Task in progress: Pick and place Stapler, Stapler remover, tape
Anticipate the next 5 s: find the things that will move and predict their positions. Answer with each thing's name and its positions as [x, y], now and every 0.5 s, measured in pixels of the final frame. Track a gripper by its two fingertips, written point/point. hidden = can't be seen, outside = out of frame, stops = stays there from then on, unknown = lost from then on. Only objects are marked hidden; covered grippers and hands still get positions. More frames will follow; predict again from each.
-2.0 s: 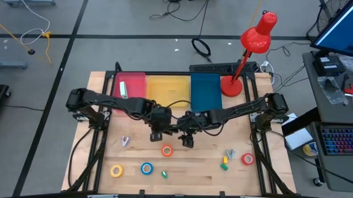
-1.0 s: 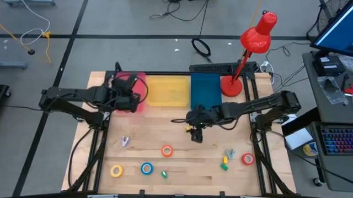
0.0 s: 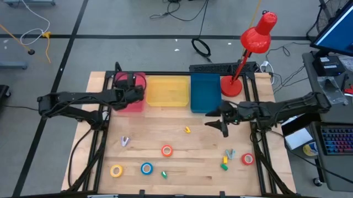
black stapler: [131, 84] [133, 87] [134, 89] [136, 90] stops
robot's left gripper: [129, 86]/[133, 85] [132, 89]/[137, 88] [133, 91]/[137, 90] [133, 92]/[138, 91] [133, 91]/[138, 91] [136, 89]/[141, 90] [144, 116]/[147, 119] [147, 137]/[149, 140] [133, 163]/[137, 164] [109, 166]/[114, 168] [108, 166]/[111, 171]

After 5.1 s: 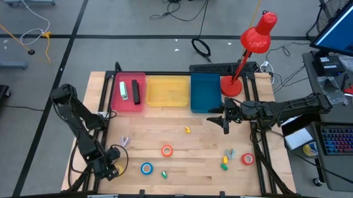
yellow tape roll: [116, 170] [117, 170] [117, 170] hidden hidden [138, 157] [158, 135] [163, 125] [164, 121] [164, 120] [164, 117]
robot's left gripper: [108, 167]/[111, 172] [109, 167]/[113, 171] [112, 165]/[116, 170] [111, 165]/[114, 170] [113, 168]/[114, 169] [138, 155]/[138, 155] [158, 134]/[159, 134] [164, 123]/[165, 123] [166, 121]/[166, 121] [166, 120]/[166, 120] [167, 118]/[167, 118]
robot's right gripper: [207, 118]/[208, 111] [207, 118]/[208, 111] [207, 118]/[208, 111] [207, 118]/[208, 111] [207, 118]/[208, 111] [202, 116]/[202, 107] [191, 121]/[191, 112] [181, 129]/[181, 118] [172, 126]/[172, 116] [172, 122]/[173, 112] [172, 117]/[173, 107]

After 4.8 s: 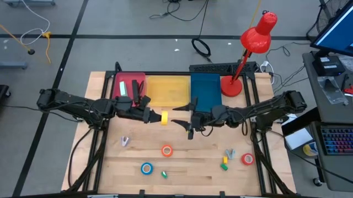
yellow tape roll: [164, 118] [164, 117] [167, 116] [168, 116] [168, 117] [168, 118] [169, 118] [169, 117] [180, 109] [194, 97] [204, 93]
robot's left gripper: [167, 119]/[167, 119] [167, 118]/[167, 117] [171, 117]/[171, 117] [171, 117]/[171, 116] [171, 119]/[171, 119] [171, 120]/[171, 120] [172, 120]/[172, 120] [172, 119]/[172, 119] [168, 121]/[169, 122] [162, 118]/[164, 119] [161, 112]/[165, 113]
robot's right gripper: [172, 119]/[173, 109] [171, 117]/[172, 107] [169, 116]/[170, 106] [169, 119]/[170, 109] [169, 117]/[169, 107] [167, 116]/[168, 107] [168, 113]/[168, 110] [169, 112]/[169, 111] [177, 109]/[177, 108] [197, 90]/[197, 89] [208, 87]/[209, 86]

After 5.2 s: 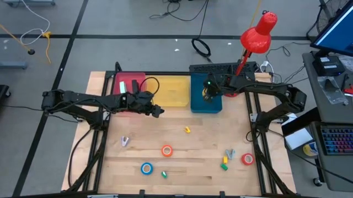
yellow tape roll: [207, 93] [211, 100] stops
robot's left gripper: [161, 110]/[164, 111] [161, 109]/[164, 110] [161, 109]/[164, 110] [161, 109]/[164, 111] [157, 129]/[159, 133] [135, 155]/[137, 159] [137, 157]/[140, 162] [140, 160]/[143, 165] [142, 161]/[146, 165] stops
robot's right gripper: [209, 90]/[209, 90] [212, 97]/[213, 97] [212, 100]/[213, 98] [211, 100]/[214, 97] [205, 92]/[208, 89] [202, 93]/[203, 89] stops

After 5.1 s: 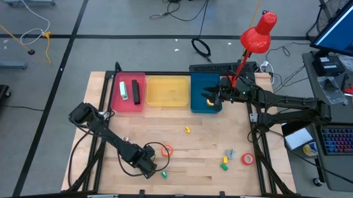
blue tape roll: hidden hidden hidden [165, 140] [179, 117] [187, 103] [191, 107] [193, 106] [194, 104] [197, 107] [199, 108]
robot's left gripper: [142, 162]/[146, 166] [141, 164]/[142, 165] [145, 160]/[146, 161] [166, 136]/[166, 137] [181, 112]/[181, 113] [189, 106]/[189, 106] [194, 111]/[194, 111] [195, 109]/[195, 108] [195, 106]/[195, 106] [200, 112]/[200, 111] [200, 112]/[200, 111]
robot's right gripper: [201, 94]/[203, 89] [201, 96]/[203, 92] [201, 98]/[202, 94] [201, 110]/[200, 104] [198, 111]/[198, 104] [198, 102]/[201, 92] [198, 103]/[201, 92] [198, 103]/[201, 93] [197, 104]/[200, 93] [195, 106]/[197, 96] [197, 102]/[198, 96]

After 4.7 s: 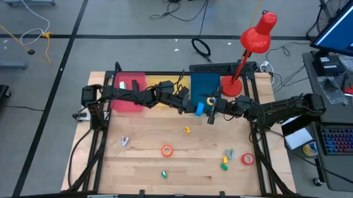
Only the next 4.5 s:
blue tape roll: [200, 109] [199, 108] [199, 107] [202, 100] [205, 92] [203, 90] [201, 91] [206, 86] [207, 88] [208, 89]
robot's left gripper: [200, 113]/[200, 112] [199, 110]/[199, 110] [193, 109]/[193, 109] [187, 105]/[188, 105] [186, 102]/[189, 106] [174, 89]/[176, 95] [159, 98]/[160, 103] [155, 100]/[156, 105] stops
robot's right gripper: [196, 104]/[198, 94] [197, 101]/[197, 100] [196, 103]/[197, 101] [201, 96]/[202, 95] [205, 87]/[206, 86] [200, 86]/[200, 85] [201, 89]/[202, 88] [207, 84]/[208, 83] [207, 87]/[208, 86] [207, 88]/[209, 86]

